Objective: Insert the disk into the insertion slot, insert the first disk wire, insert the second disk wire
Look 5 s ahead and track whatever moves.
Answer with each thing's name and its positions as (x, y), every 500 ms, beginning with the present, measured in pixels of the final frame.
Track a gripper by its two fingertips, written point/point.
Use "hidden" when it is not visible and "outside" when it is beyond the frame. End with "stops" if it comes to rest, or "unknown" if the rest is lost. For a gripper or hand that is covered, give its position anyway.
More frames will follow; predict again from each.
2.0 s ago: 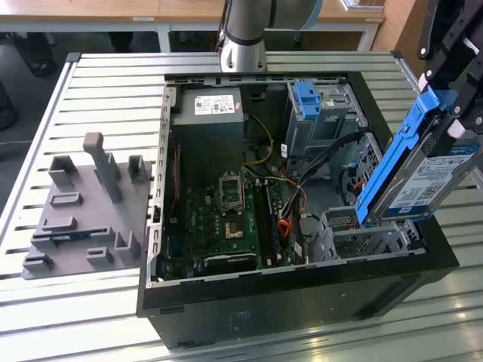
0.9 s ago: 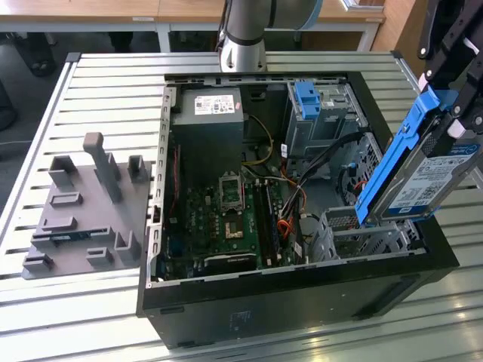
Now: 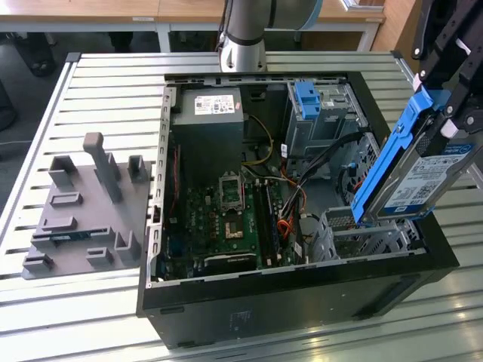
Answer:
hard disk in blue caddy: (423, 160) (416, 160) (411, 161) (407, 163) (403, 164) (399, 166) (395, 167) (393, 169) (391, 170) (389, 171) (387, 172)
gripper: (410, 119)/(426, 140) (403, 119)/(419, 139) (398, 124)/(413, 143) (393, 126)/(408, 146) (388, 128)/(402, 147) (384, 131)/(397, 150) (380, 135)/(393, 154) (378, 136)/(391, 155) (375, 138)/(388, 157) (373, 139)/(385, 158) (371, 140)/(383, 159)

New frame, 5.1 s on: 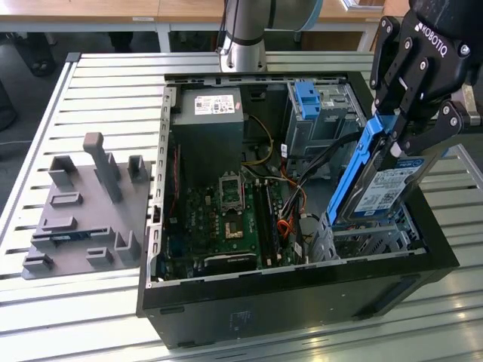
hard disk in blue caddy: (386, 173) (385, 174) (384, 176) (383, 178) (382, 180) (381, 182) (380, 184) (379, 186) (377, 188) (376, 190) (375, 192)
gripper: (371, 141)/(383, 159) (370, 143)/(382, 161) (369, 144)/(381, 163) (368, 146)/(380, 164) (367, 148)/(379, 167) (367, 150)/(378, 168) (365, 152)/(377, 170) (365, 153)/(376, 172) (364, 155)/(375, 173) (363, 158)/(374, 176) (362, 160)/(373, 178)

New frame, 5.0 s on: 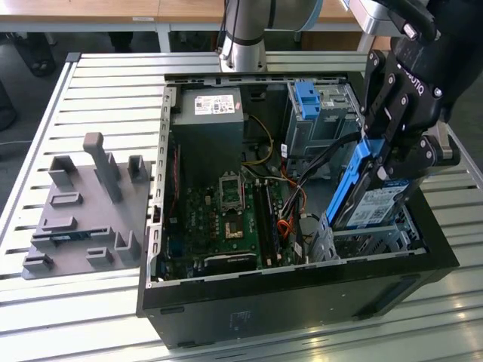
hard disk in blue caddy: (375, 192) (374, 193) (373, 195) (372, 197) (371, 199) (370, 200) (369, 202) (368, 204) (368, 206) stops
gripper: (362, 160)/(373, 178) (361, 162)/(372, 180) (360, 164)/(371, 182) (360, 166)/(370, 184) (359, 168)/(369, 186) (358, 170)/(368, 188) (357, 172)/(367, 190) (356, 174)/(367, 192) (356, 176)/(366, 194) stops

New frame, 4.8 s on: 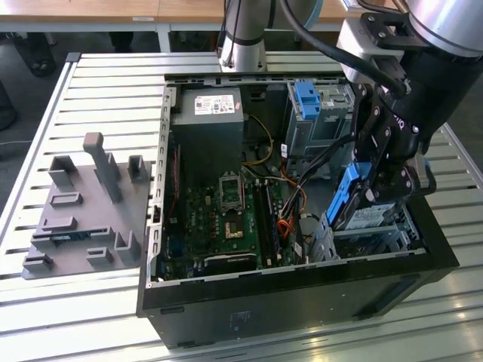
hard disk in blue caddy: (366, 208) (365, 210) (364, 211) (364, 213) (363, 214) (363, 215) (361, 216) (361, 217) (360, 219) stops
gripper: (354, 179)/(364, 196) (354, 180)/(364, 198) (353, 182)/(363, 199) (353, 184)/(362, 201) (352, 185)/(361, 202) (351, 187)/(361, 204) (351, 188)/(360, 205) (350, 190)/(359, 207) (349, 191)/(359, 208) stops

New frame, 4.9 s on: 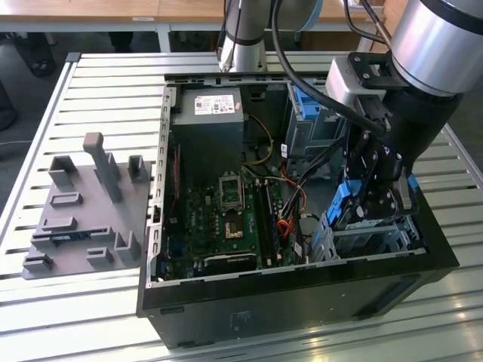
hard disk in blue caddy: (358, 221) (358, 222) (357, 223) (357, 224) (354, 229) (352, 233) (349, 238) stops
gripper: (349, 194)/(358, 211) (348, 195)/(357, 212) (347, 196)/(356, 213) (347, 197)/(356, 214) (347, 198)/(356, 215) (345, 194)/(358, 219) (346, 199)/(356, 216) (349, 205)/(352, 211) (351, 208)/(351, 208) stops

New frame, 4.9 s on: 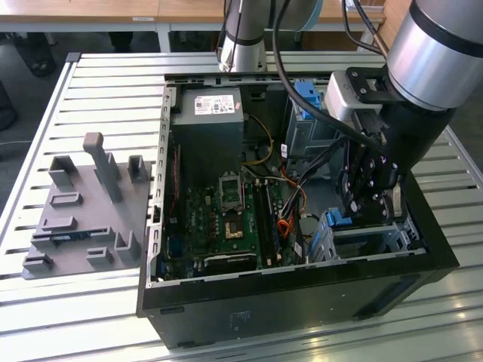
gripper: (352, 208)/(352, 208) (353, 207)/(353, 208) (355, 207)/(355, 207) (356, 207)/(357, 207) (362, 205)/(362, 206) (365, 203)/(365, 204) (368, 198)/(368, 198) (370, 193)/(370, 194) (377, 191)/(377, 192) (383, 188)/(383, 188) (382, 186)/(383, 187)

